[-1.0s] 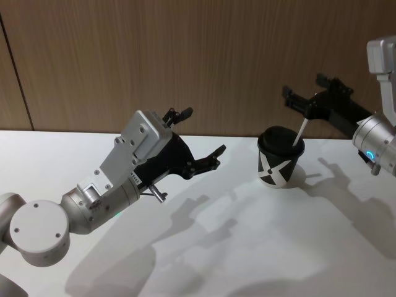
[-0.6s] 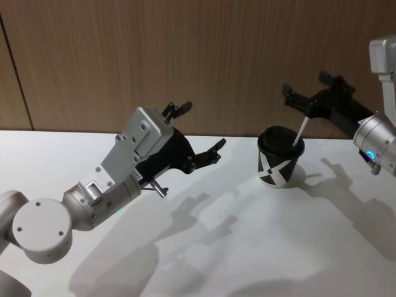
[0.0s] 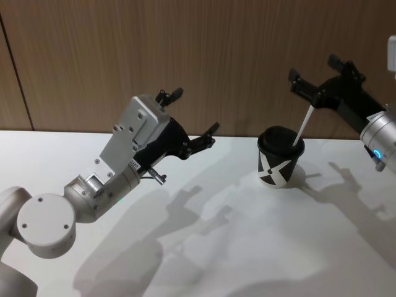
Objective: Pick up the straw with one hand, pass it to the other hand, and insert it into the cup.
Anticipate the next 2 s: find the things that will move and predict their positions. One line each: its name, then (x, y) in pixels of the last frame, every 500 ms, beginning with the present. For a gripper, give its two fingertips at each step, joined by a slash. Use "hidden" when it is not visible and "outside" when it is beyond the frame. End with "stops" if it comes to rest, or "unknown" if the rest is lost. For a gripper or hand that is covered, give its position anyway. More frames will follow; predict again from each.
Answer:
robot's left gripper: (181, 89)/(215, 123) (178, 85)/(212, 117) (181, 82)/(215, 115) (185, 83)/(219, 117) (187, 84)/(221, 118)
robot's right gripper: (292, 72)/(331, 57) (285, 83)/(322, 65) (275, 98)/(312, 78) (266, 106)/(302, 86) (261, 111)/(297, 91)

